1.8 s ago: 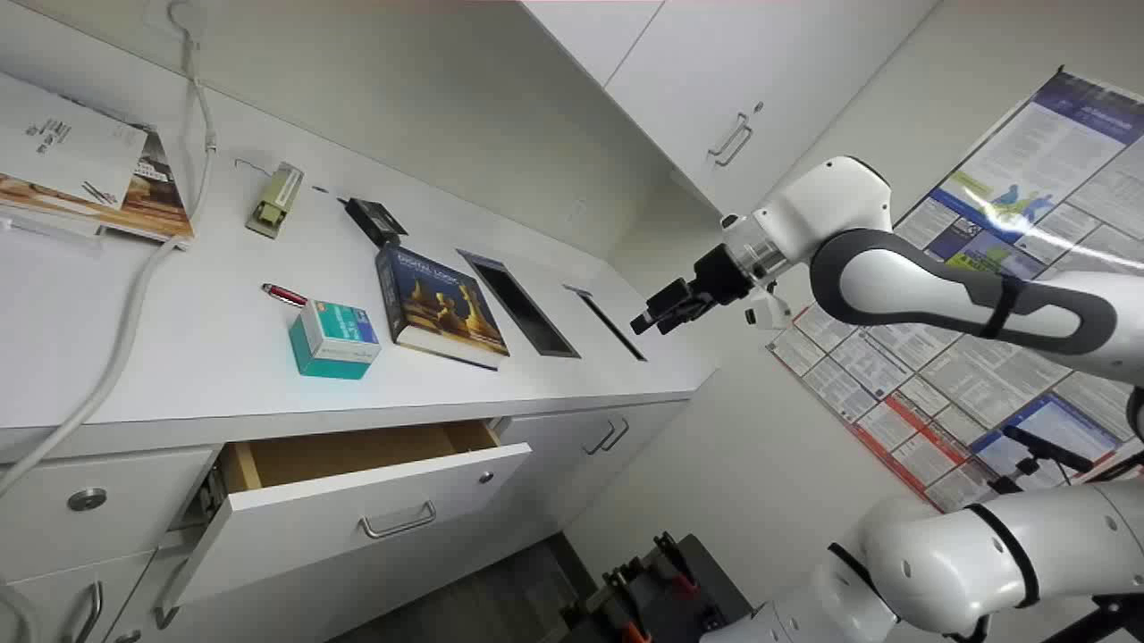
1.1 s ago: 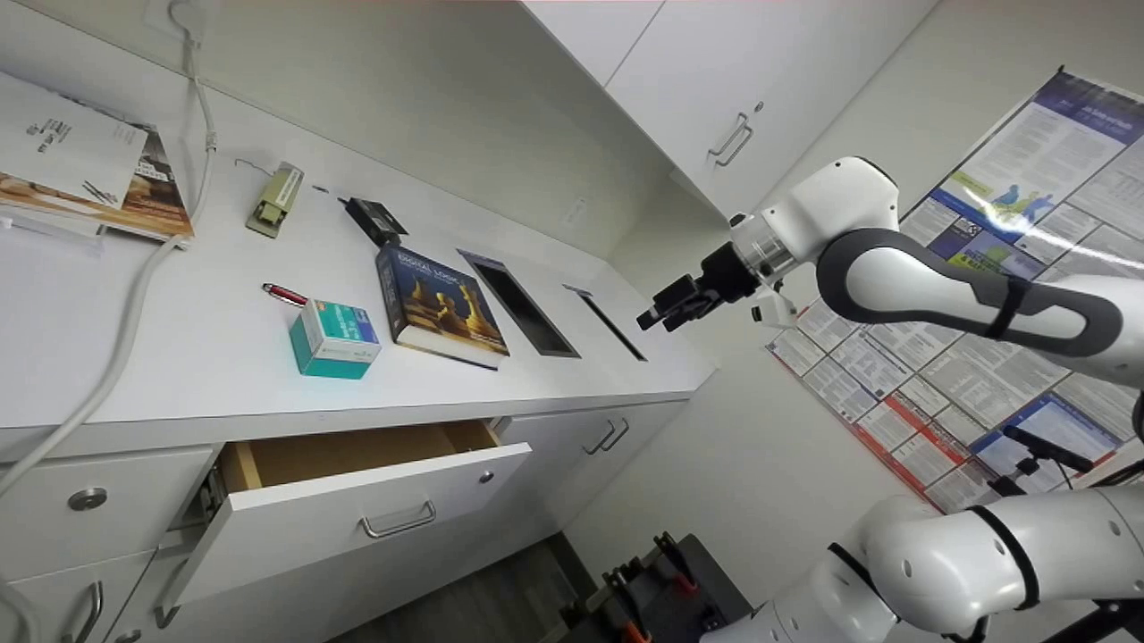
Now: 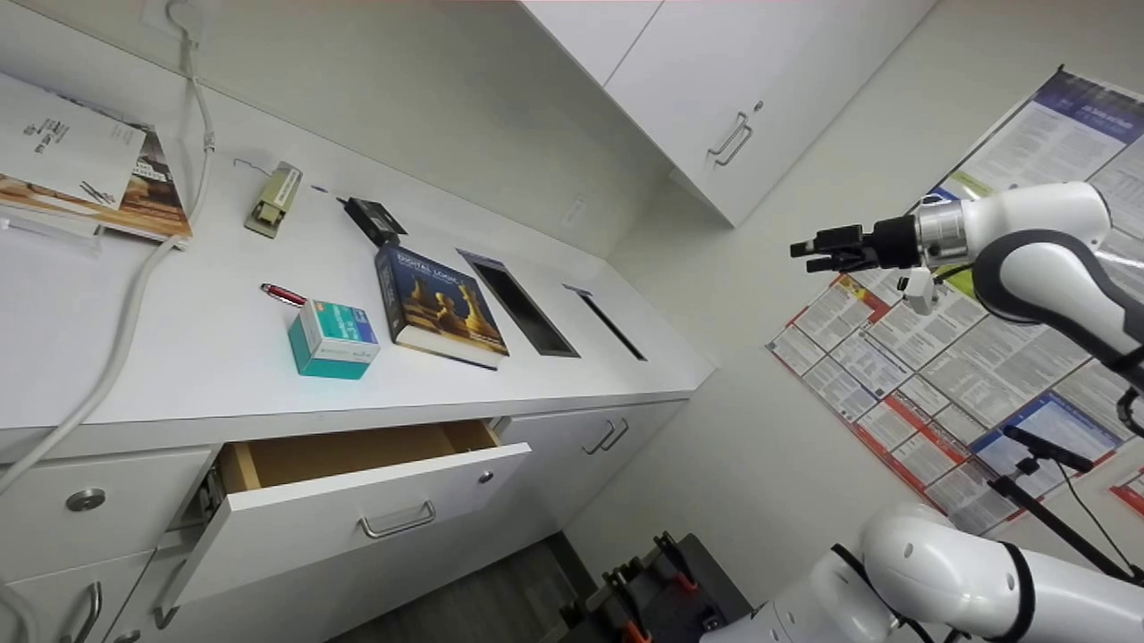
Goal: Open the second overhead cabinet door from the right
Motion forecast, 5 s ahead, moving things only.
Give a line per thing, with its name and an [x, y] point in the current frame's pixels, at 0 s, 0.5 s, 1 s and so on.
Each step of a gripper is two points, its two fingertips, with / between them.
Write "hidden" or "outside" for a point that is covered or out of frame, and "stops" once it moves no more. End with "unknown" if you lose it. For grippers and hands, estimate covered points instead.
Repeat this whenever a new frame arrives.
gripper: [806, 265]/[792, 251] [816, 245]/[799, 227] [839, 193]/[821, 172] [819, 167]/[809, 146] [822, 163]/[811, 141] [807, 154]/[797, 133] [789, 133]/[781, 114] [758, 137]/[750, 118] [749, 141]/[739, 123] [746, 135]/[735, 117] [737, 123]/[729, 110]

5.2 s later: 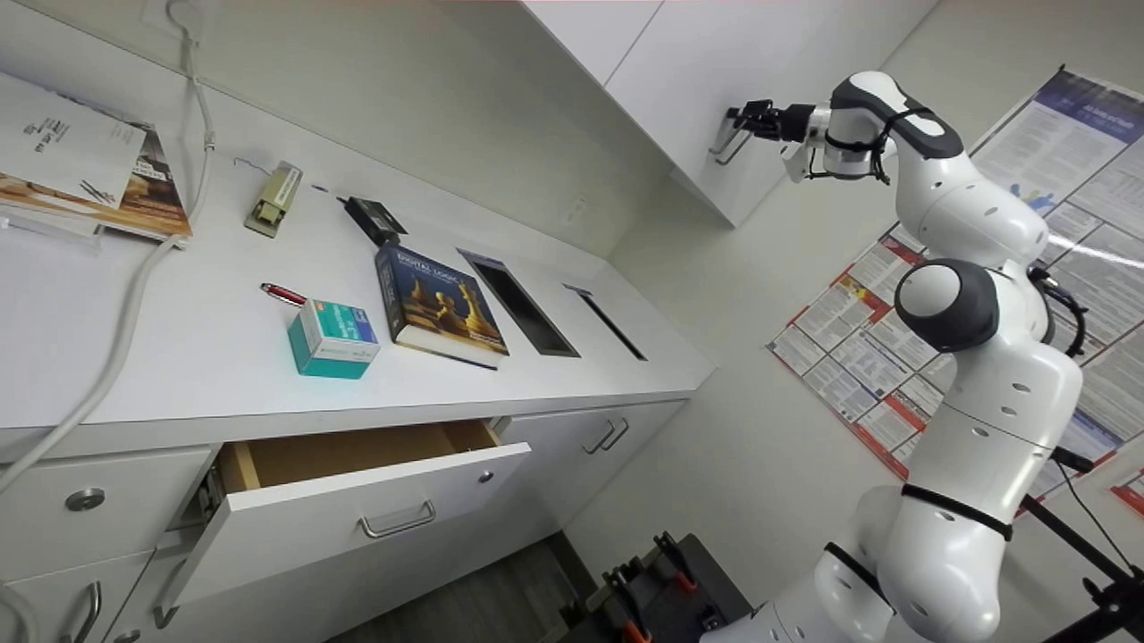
white cabinet door with metal handle: [715, 64] [715, 64] [717, 64] [723, 66] [730, 68] [737, 71] [740, 72] [752, 74] [762, 76] [776, 79] [791, 82]
gripper: [736, 124]/[730, 114] [737, 124]/[736, 122] [740, 126]/[739, 124] [750, 131]/[748, 129] [760, 135]/[758, 133] [769, 138]/[767, 136] [772, 140]/[770, 138] [786, 145]/[784, 143] [800, 151]/[798, 149] [815, 156]/[812, 154] [834, 160]/[830, 157]

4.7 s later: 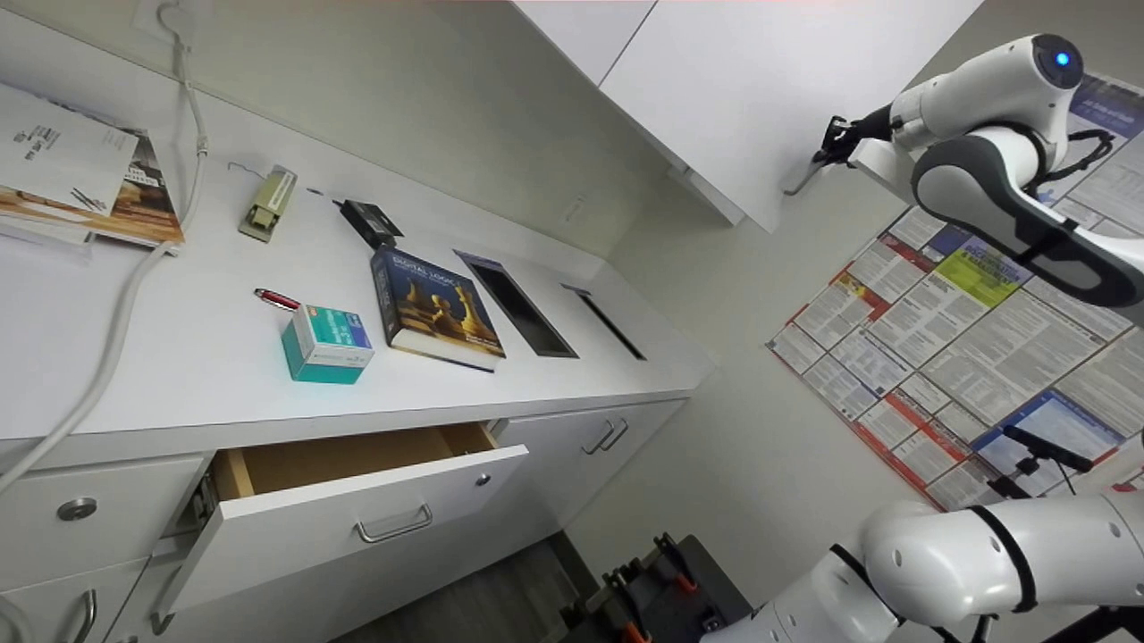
white cabinet door with metal handle: [781, 80] [796, 83] [806, 84] [813, 84] [819, 84] [824, 83] [824, 83] [811, 84] stops
gripper: [822, 158]/[818, 155] [840, 160]/[834, 156] [836, 158]/[804, 144] [840, 158]/[797, 145] [848, 154]/[802, 157] [854, 140]/[801, 160] [855, 144]/[803, 170] [843, 166]/[802, 184] [841, 167]/[808, 185] [879, 160]/[856, 184] [896, 171]/[883, 197]

